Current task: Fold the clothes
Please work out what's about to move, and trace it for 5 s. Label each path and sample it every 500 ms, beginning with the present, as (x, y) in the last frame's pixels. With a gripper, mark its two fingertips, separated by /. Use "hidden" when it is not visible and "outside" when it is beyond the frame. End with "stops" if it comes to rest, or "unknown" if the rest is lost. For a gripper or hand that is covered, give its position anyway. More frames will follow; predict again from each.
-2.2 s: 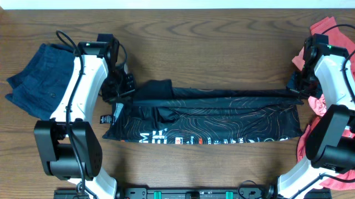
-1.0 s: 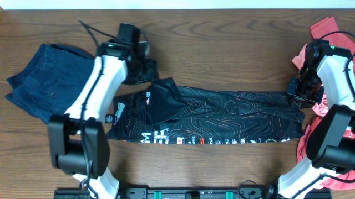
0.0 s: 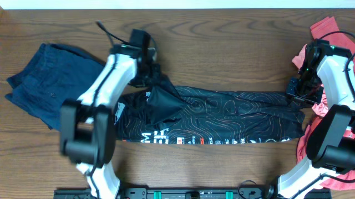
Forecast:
robot's left gripper: (154, 82)/(154, 82) (146, 102)/(147, 102) (170, 110)/(171, 110) (177, 111)/(192, 115) (157, 104)/(174, 106) (132, 103)/(150, 101) (138, 109)/(143, 108) (127, 115)/(128, 114) (120, 115)/(124, 113) (110, 103)/(122, 98) (110, 104)/(122, 99)
robot's right gripper: (289, 103)/(299, 107) (290, 103)/(299, 107) (289, 107)/(300, 110) (282, 115)/(293, 119) (294, 118)/(294, 118) (290, 112)/(295, 115) (288, 112)/(293, 115) (288, 113)/(294, 115) (282, 112)/(298, 118) (276, 112)/(295, 117) (286, 114)/(286, 114)

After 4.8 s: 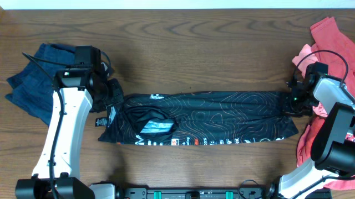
black printed jersey: (200, 119) (208, 116) (199, 117) (189, 118) stops
robot's left gripper: (110, 104)/(122, 99) (110, 104)/(122, 99) (109, 105)/(122, 100) (109, 105)/(122, 100) (109, 105)/(122, 100) (109, 106)/(122, 100) (109, 107)/(122, 101) (108, 107)/(123, 102) (107, 117)/(131, 109) (116, 121)/(138, 116) (135, 122)/(138, 121)
robot's right gripper: (284, 113)/(284, 113) (298, 101)/(298, 101) (252, 101)/(252, 101) (222, 108)/(222, 108) (202, 111)/(206, 110) (216, 105)/(221, 105) (206, 119)/(213, 118) (192, 135)/(198, 133) (211, 109)/(223, 107) (214, 108)/(226, 106) (214, 108)/(226, 106)

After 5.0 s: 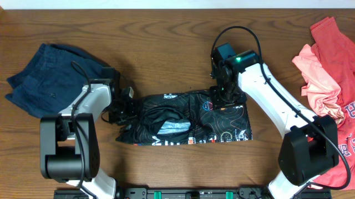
black printed jersey: (187, 118) (168, 114) (163, 113) (169, 114) (169, 114) (169, 114) (167, 113) (142, 101) (68, 67) (50, 79) (48, 79)
robot's left gripper: (135, 122)/(138, 121) (114, 107)/(115, 107) (146, 101)/(146, 101) (183, 112)/(196, 113) (134, 88)/(154, 85) (134, 98)/(154, 95) (151, 99)/(153, 98) (117, 75)/(118, 75) (25, 63)/(26, 63) (0, 92)/(21, 70) (93, 62)/(118, 55)
robot's right gripper: (214, 108)/(226, 106) (234, 103)/(246, 102) (243, 100)/(256, 100) (241, 101)/(254, 101) (217, 104)/(230, 102) (208, 108)/(220, 105) (209, 109)/(221, 106) (212, 111)/(224, 107) (214, 111)/(225, 108) (214, 109)/(226, 106) (216, 80)/(240, 83)

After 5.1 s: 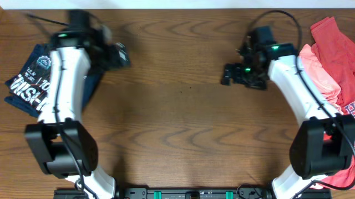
robot's left gripper: (105, 71)/(130, 65) (114, 112)/(141, 107) (95, 115)/(126, 115) (88, 131)/(121, 131) (88, 131)/(121, 131) (88, 131)/(121, 132) (88, 131)/(121, 132) (88, 131)/(121, 132) (87, 136)/(120, 136) (95, 117)/(125, 116) (99, 113)/(127, 112)
robot's right gripper: (222, 82)/(247, 86) (238, 101)/(263, 107) (251, 101)/(281, 106) (262, 129)/(293, 135) (265, 136)/(296, 143) (269, 107)/(299, 111) (265, 108)/(294, 112) stops

